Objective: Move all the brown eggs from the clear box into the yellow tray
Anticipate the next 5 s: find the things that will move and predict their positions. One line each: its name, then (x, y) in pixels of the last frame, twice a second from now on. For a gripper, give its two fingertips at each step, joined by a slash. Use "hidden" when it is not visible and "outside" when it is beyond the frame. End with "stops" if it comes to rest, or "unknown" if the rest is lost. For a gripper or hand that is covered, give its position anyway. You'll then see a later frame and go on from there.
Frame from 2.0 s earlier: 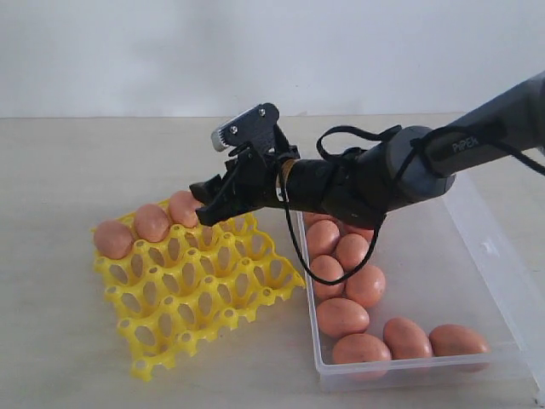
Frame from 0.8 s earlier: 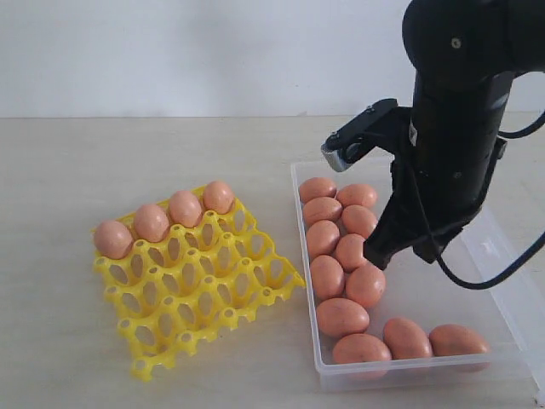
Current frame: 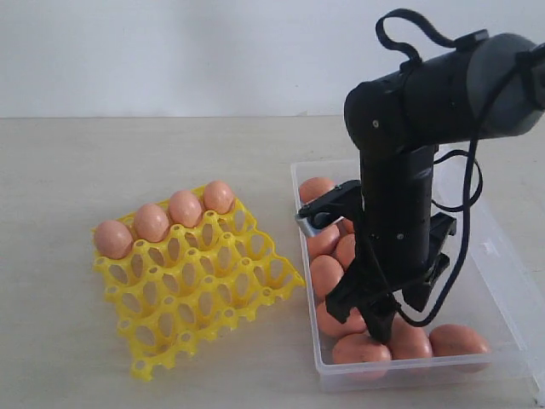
brown egg: (407, 340) (409, 342) hidden hidden (238, 159) (158, 190) (105, 223) (108, 246) (111, 268) (98, 270) (102, 272)
brown egg: (458, 343) (460, 342) (457, 342) (455, 343) (447, 334) (429, 315) (417, 303) (409, 297) (402, 291) stops
brown egg: hidden hidden hidden (377, 289) (365, 276) stops
yellow egg tray: (191, 278) (191, 278) (191, 278) (191, 278) (191, 278) (191, 278) (189, 280) (187, 285) (184, 289) stops
robot's right gripper: (379, 337)/(412, 307) (385, 358)/(412, 334) (359, 317)/(388, 299) (346, 267)/(381, 259) (284, 121)/(323, 116) (72, 219)/(103, 208) (75, 184)/(113, 173) (85, 258)/(118, 244) (89, 281)/(119, 262) (73, 283)/(102, 261) (88, 285)/(116, 262)

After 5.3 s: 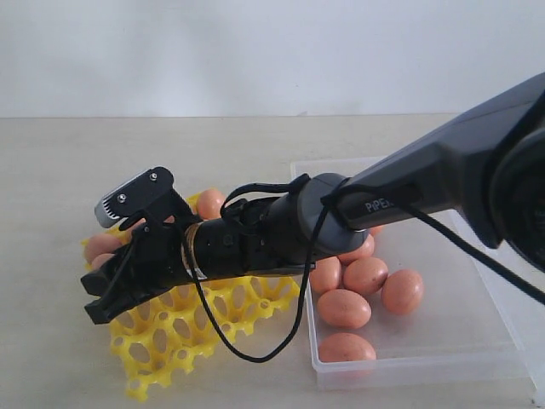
brown egg: (107, 273) (112, 277) (116, 281) stops
brown egg: (402, 291) (402, 291) (402, 291) (402, 291) (402, 291) (402, 291) (402, 292) (403, 292) (405, 280) (407, 249) (410, 218)
robot's right gripper: (87, 285)/(114, 262) (76, 288)/(111, 258) (206, 124)/(206, 124) (397, 192)/(397, 192) (439, 240)/(440, 240) (413, 284)/(414, 284) (387, 261)/(438, 270) (383, 268)/(432, 297) (384, 286)/(416, 307) (389, 269)/(422, 284) (405, 237)/(443, 238)

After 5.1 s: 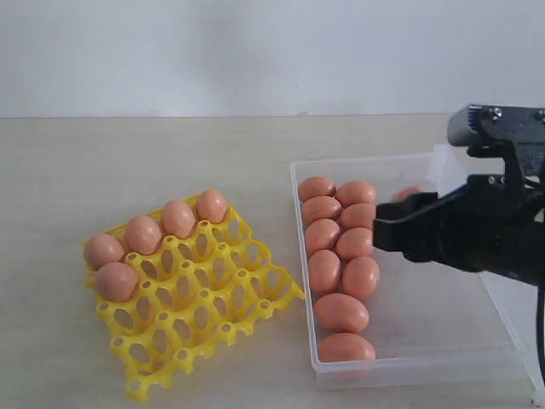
brown egg: (410, 212) (162, 161) (97, 96) (128, 211) (150, 240) (153, 246) (155, 252) (157, 258) stops
robot's right gripper: (379, 212)/(418, 208) (114, 181)/(156, 166) (71, 39)/(108, 36) (111, 237)/(138, 222) (127, 254)/(153, 236) (137, 254)/(162, 237) (135, 255)/(162, 236) (132, 254)/(159, 236) (169, 115)/(170, 114) (451, 151)/(451, 151) (373, 293)/(373, 292)

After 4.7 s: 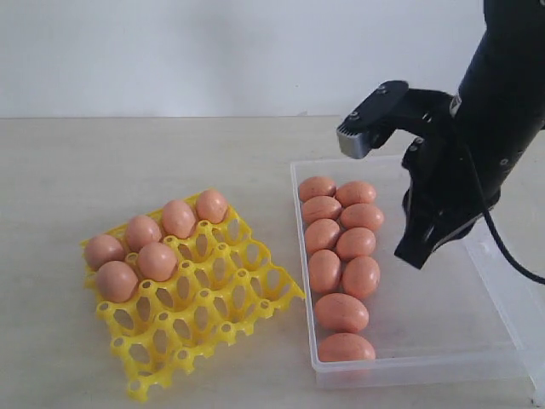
brown egg: (341, 313) (341, 313) (341, 313) (340, 309) (331, 302) (331, 292) (298, 180) (227, 48) (161, 29) (132, 73) (115, 64)
brown egg: (360, 278) (360, 278) hidden (375, 282) (381, 279) (376, 283) (369, 299) (351, 317) (331, 323) stops
robot's right gripper: (415, 242)/(415, 241) (353, 301)/(353, 288) (330, 293)/(332, 260) (335, 327)/(337, 295) (320, 326)/(326, 298) (315, 337)/(331, 314) (296, 213)/(318, 191) outside (200, 262)/(210, 216) (308, 149)/(336, 116) (73, 61)/(118, 61)

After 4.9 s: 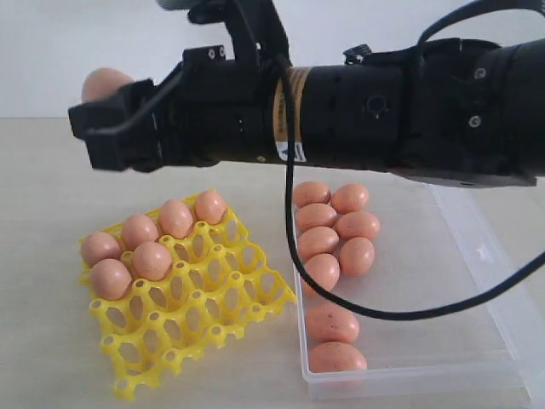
brown egg: (109, 108) (164, 83) (175, 189) (172, 233) (178, 235) (174, 239) (173, 241) (174, 241) (174, 242) (181, 245) (182, 245)
robot's right gripper: (75, 114)/(121, 102) outside/(189, 2) (120, 239)/(147, 231) (159, 248)/(187, 235) (156, 243)/(184, 229) (154, 250)/(188, 233) (140, 226)/(180, 210) (155, 129)/(172, 124) (189, 240)/(190, 240) (187, 264)/(187, 264) (170, 256)/(170, 256)

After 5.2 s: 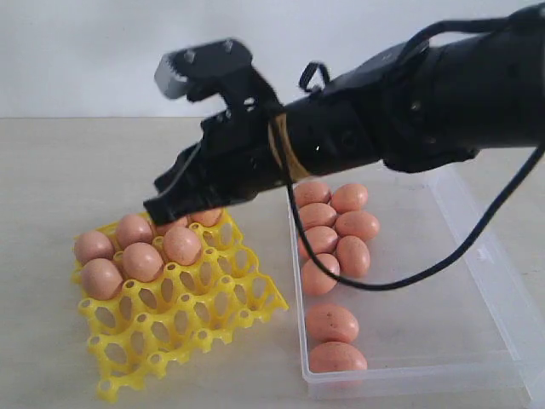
brown egg: (331, 324) (331, 324) (331, 324) (331, 324) (341, 320) (340, 319) (350, 297) (409, 200) (467, 103) hidden hidden
robot's right gripper: (159, 191)/(159, 191) (427, 74)/(427, 74) (366, 259)/(367, 259) (326, 311)/(337, 287) (320, 334)/(327, 307) (321, 336)/(327, 313) (315, 319)/(327, 298) (308, 241)/(326, 221) (420, 133)/(448, 104) outside outside

